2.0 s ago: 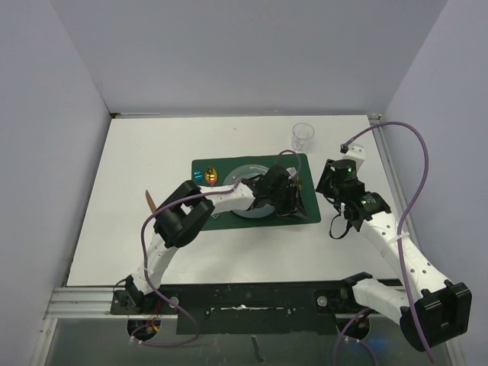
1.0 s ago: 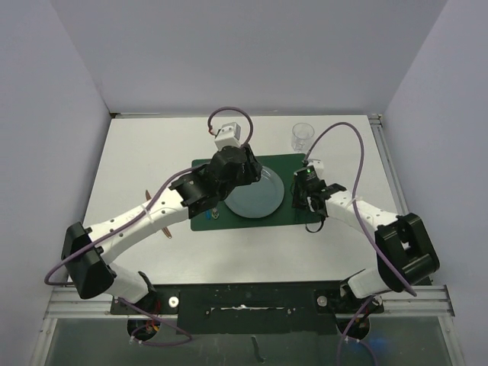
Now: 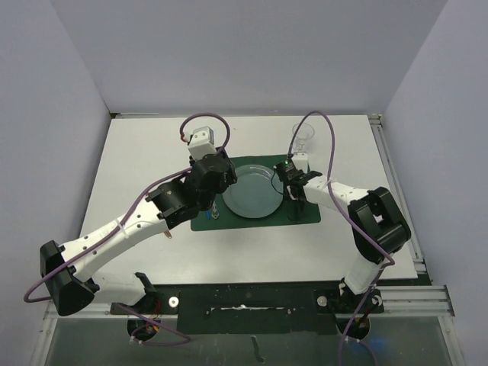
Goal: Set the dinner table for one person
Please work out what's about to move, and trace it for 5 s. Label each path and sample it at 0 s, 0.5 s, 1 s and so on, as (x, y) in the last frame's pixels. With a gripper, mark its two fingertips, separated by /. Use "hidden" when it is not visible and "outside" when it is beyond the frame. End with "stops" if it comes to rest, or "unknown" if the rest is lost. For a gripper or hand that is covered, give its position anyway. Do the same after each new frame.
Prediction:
gold fork with green handle: (297, 198) (297, 198) (297, 198) (297, 198) (297, 198) (297, 198) (297, 198) (295, 197) (292, 193) stops
robot's left gripper: (221, 167)/(232, 165) (218, 167)/(229, 164) (217, 166)/(228, 164) (216, 166)/(228, 164) (214, 165)/(225, 162) (216, 167)/(227, 164) (217, 171)/(228, 168) (214, 172)/(225, 170) (211, 174)/(221, 171) (210, 174)/(220, 170) (207, 175)/(217, 172)
robot's right gripper: (292, 195)/(299, 196) (296, 197)/(302, 198) (299, 196)/(301, 196) (299, 197)/(303, 197) (300, 196)/(301, 196) (300, 196)/(301, 196) (299, 194)/(300, 194) (294, 193)/(296, 193) (291, 190)/(293, 190) (288, 188)/(290, 188) (286, 188)/(290, 188)

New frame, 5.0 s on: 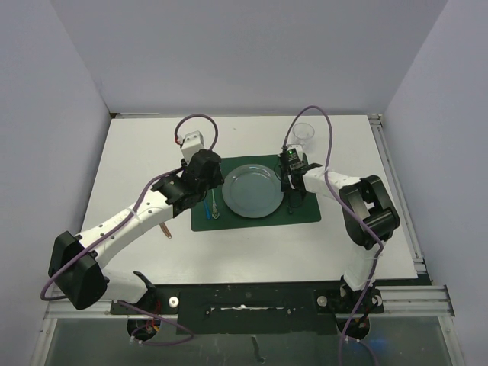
robot's left gripper: (207, 175)/(217, 172) (208, 176)/(218, 173) (208, 177)/(219, 174) (208, 176)/(218, 173) (206, 176)/(217, 172) (206, 176)/(217, 173) (204, 176)/(214, 172) (190, 180)/(200, 176) (170, 192)/(179, 187) (169, 205)/(175, 198) (154, 226)/(162, 219)
robot's right gripper: (286, 188)/(290, 188) (290, 184)/(296, 183) (303, 187)/(309, 188) (303, 191)/(309, 191) (303, 194)/(308, 194) (302, 196)/(308, 196) (300, 181)/(307, 181) (302, 176)/(309, 177) (307, 168)/(315, 169) (315, 165)/(324, 166) (312, 177)/(321, 177)

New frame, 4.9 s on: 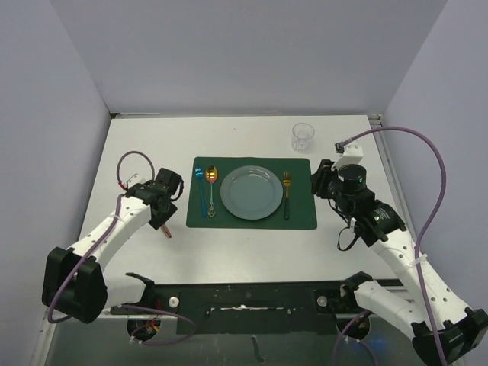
copper knife: (158, 214) (158, 214) (158, 214) (158, 214) (157, 213) (158, 210) (160, 203) (160, 203) (160, 204) (158, 202) (182, 188)
robot's left gripper: (159, 222)/(166, 215) (153, 234)/(161, 228) (163, 240)/(170, 233) (160, 239)/(166, 232) (159, 226)/(166, 219) (158, 217)/(163, 212) (163, 208)/(164, 207) (163, 207)/(164, 206) (163, 208)/(164, 207) (158, 205)/(159, 204) (183, 189)/(185, 188)
robot's right gripper: (312, 177)/(321, 177) (316, 179)/(325, 179) (315, 185)/(323, 184) (316, 186)/(324, 185) (315, 186)/(324, 184) (317, 184)/(326, 183) (318, 183)/(327, 183) (318, 183)/(327, 183) (318, 183)/(327, 182) (315, 183)/(324, 182) (313, 182)/(322, 181)

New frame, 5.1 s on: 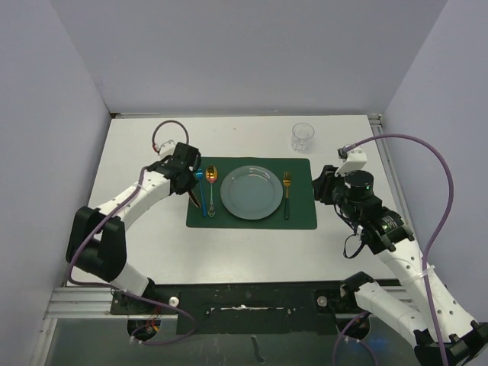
copper knife: (185, 186) (227, 171) (270, 176) (298, 181) (301, 187) (300, 193) stops
robot's left gripper: (187, 187)/(188, 186) (227, 172)/(229, 171) (268, 178)/(270, 178) (302, 183)/(303, 183) (301, 189)/(303, 189) (300, 198)/(301, 197) (301, 197)/(302, 197) (304, 196)/(305, 196) (301, 196)/(306, 195) (298, 192)/(303, 191) (253, 150)/(259, 149)
robot's right gripper: (314, 182)/(323, 181) (323, 183)/(333, 184) (342, 178)/(353, 181) (354, 181)/(364, 184) (356, 182)/(367, 185) (356, 181)/(367, 185) (356, 181)/(367, 185) (356, 181)/(367, 185) (351, 180)/(366, 185) (347, 178)/(362, 183) (325, 190)/(339, 193)

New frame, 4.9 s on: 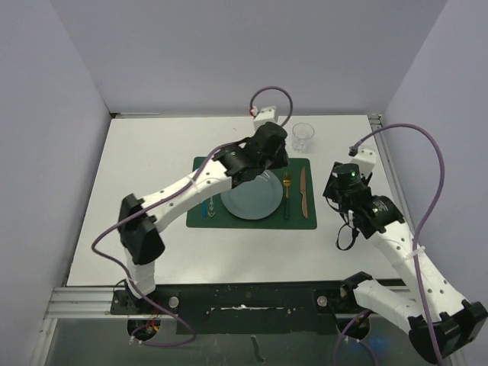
robot's left gripper: (280, 156)/(286, 155) (185, 177)/(191, 175) (176, 194)/(182, 190) (180, 206)/(186, 202) (180, 213)/(186, 210) (186, 216)/(190, 214) (187, 215)/(191, 213) (186, 216)/(191, 214) (190, 218)/(195, 216) (195, 218)/(199, 216) (189, 216)/(195, 214)
robot's right gripper: (332, 185)/(346, 189) (319, 189)/(332, 192) (312, 193)/(325, 196) (312, 189)/(325, 192) (310, 194)/(322, 198) (306, 199)/(318, 202) (304, 207)/(316, 210) (303, 206)/(315, 209) (304, 202)/(316, 205) stops

